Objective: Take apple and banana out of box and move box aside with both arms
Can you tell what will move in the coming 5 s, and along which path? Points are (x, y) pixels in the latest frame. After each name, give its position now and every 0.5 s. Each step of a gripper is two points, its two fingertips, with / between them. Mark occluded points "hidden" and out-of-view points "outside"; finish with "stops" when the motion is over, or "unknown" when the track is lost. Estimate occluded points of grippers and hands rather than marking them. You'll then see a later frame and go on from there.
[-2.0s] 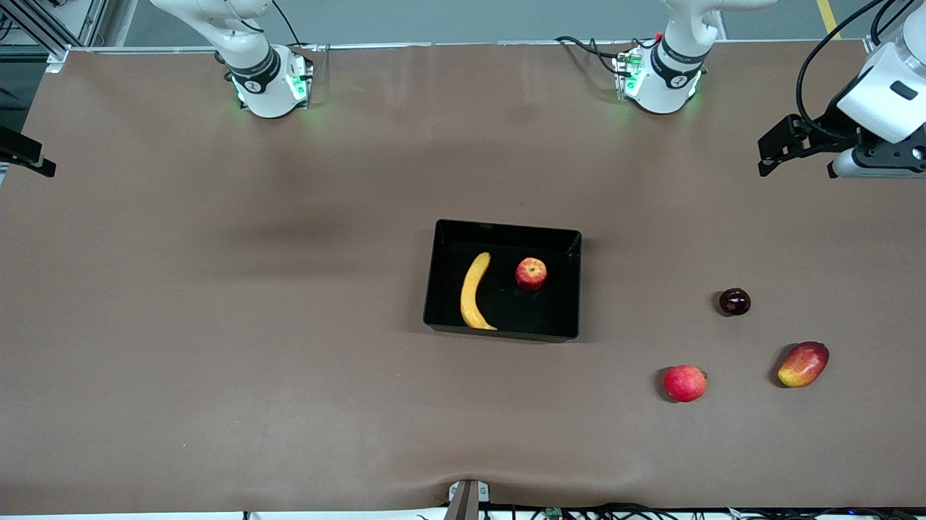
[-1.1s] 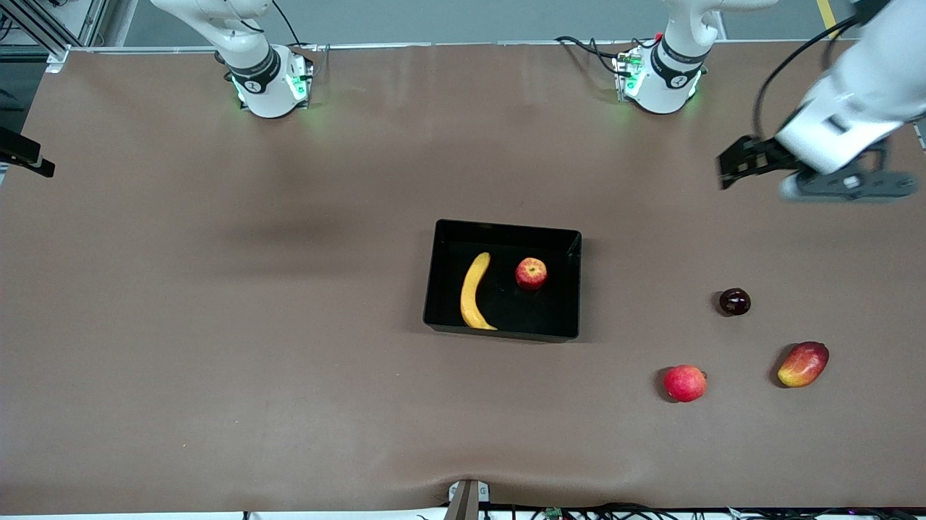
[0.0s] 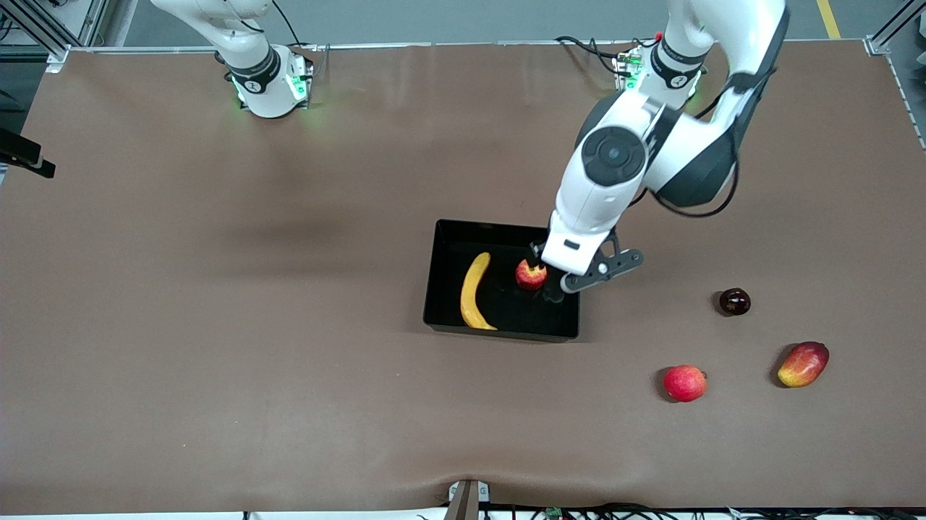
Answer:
red-yellow apple: (531, 273) hidden hidden hidden hidden hidden (653, 298) hidden hidden hidden hidden
robot's left gripper: (540, 265)/(583, 248) (516, 280)/(555, 264) (518, 281)/(553, 267) (520, 277)/(546, 267) (512, 280)/(540, 270) (555, 281)/(588, 274) (638, 302)/(673, 302) (679, 318)/(713, 320) (687, 335)/(720, 337) (688, 336)/(720, 339) (693, 337)/(736, 341)

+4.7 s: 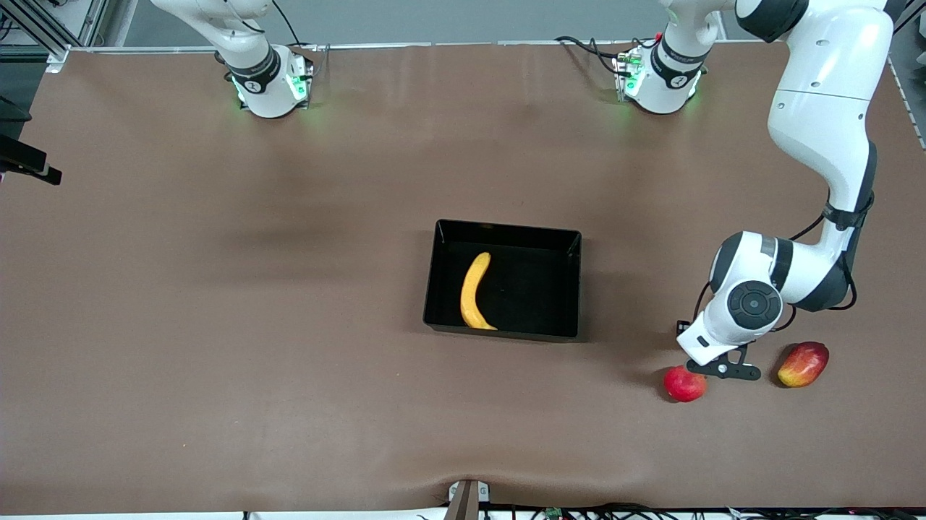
yellow banana: (475, 292) (475, 292) (475, 292) (475, 292) (475, 292) (475, 292) (478, 293) (495, 301) (540, 319) (651, 367) (726, 386)
robot's left gripper: (690, 336)/(722, 339) (693, 340)/(738, 344) (638, 321)/(683, 323) (541, 287)/(584, 285) (472, 272)/(512, 273) (462, 278)/(500, 282) (467, 279)/(487, 282) (472, 284)/(487, 286) (511, 296)/(529, 297) (620, 340)/(639, 341) (705, 354)/(723, 359)
robot's right gripper: (2, 182)/(58, 179) (4, 183)/(60, 180) (13, 190)/(67, 187) (11, 190)/(66, 187) (11, 190)/(66, 187) (12, 190)/(66, 186) (16, 191)/(70, 187) (40, 205)/(91, 201) (82, 215)/(129, 205) (169, 261)/(214, 244) (274, 296)/(318, 286)

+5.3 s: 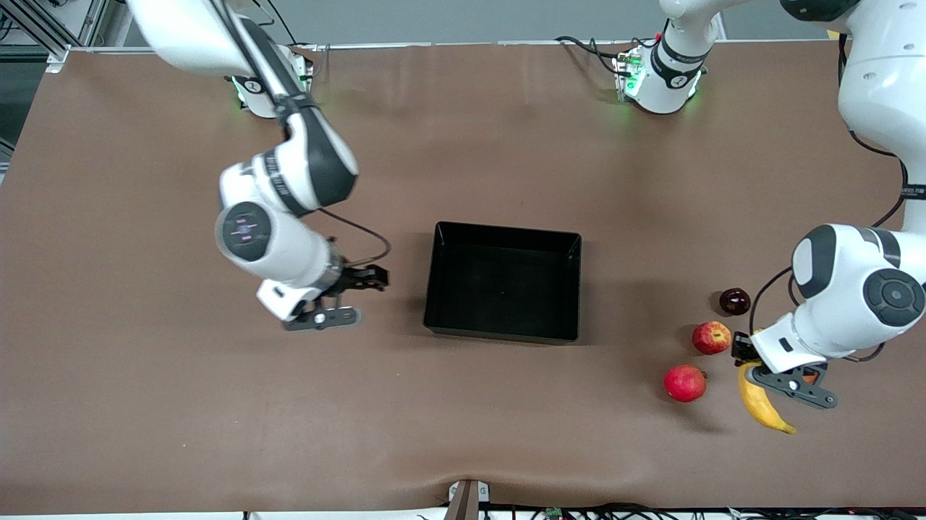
black box: (503, 282) (503, 282) (503, 282) (501, 284) (487, 291) (403, 307) (298, 303) (214, 293) (192, 282) stops
robot's left gripper: (738, 362)/(756, 369) (738, 377)/(755, 384) (727, 378)/(743, 384) (732, 380)/(773, 395) (754, 357)/(802, 372) (761, 299)/(813, 306) (770, 246)/(828, 252) (786, 231)/(848, 236) (796, 220)/(858, 218) (783, 205)/(846, 203) (772, 204)/(835, 203)
robot's right gripper: (335, 293)/(379, 287) (394, 283)/(434, 288) (415, 287)/(448, 291) (431, 289)/(435, 289) (416, 290)/(418, 291) (315, 300)/(318, 300) (218, 296)/(220, 297) (127, 290)/(129, 290) (117, 286)/(119, 286) (122, 289)/(135, 290) (67, 325)/(107, 314)

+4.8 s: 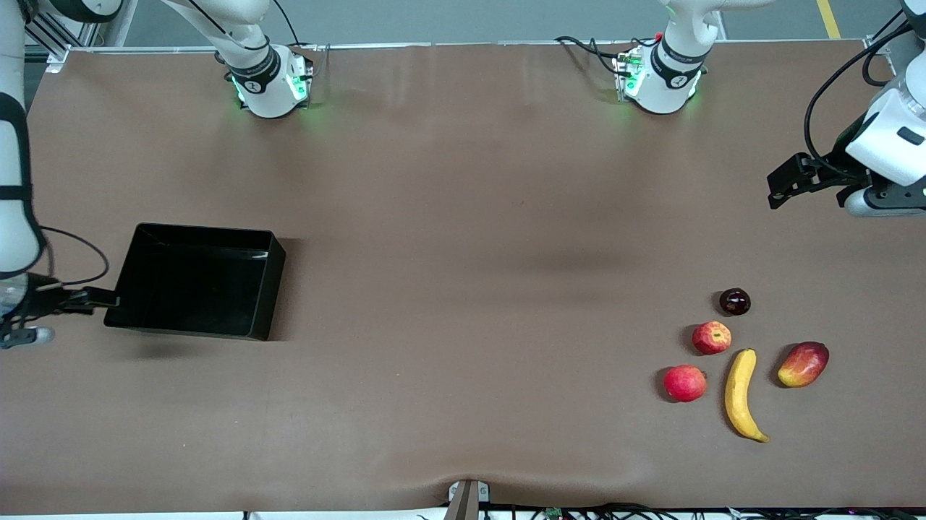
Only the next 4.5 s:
robot's left gripper: (773, 204)/(836, 203) (773, 203)/(836, 201) (773, 202)/(836, 200) (771, 201)/(834, 200) (759, 201)/(822, 199) (750, 202)/(812, 201) (746, 208)/(807, 206) (745, 208)/(806, 207) (745, 209)/(806, 207) (752, 213)/(814, 210)
robot's right gripper: (94, 309)/(124, 305) (71, 332)/(117, 318) (62, 242)/(118, 235) (26, 168)/(88, 163) (19, 166)/(83, 164) (16, 167)/(80, 165) stops

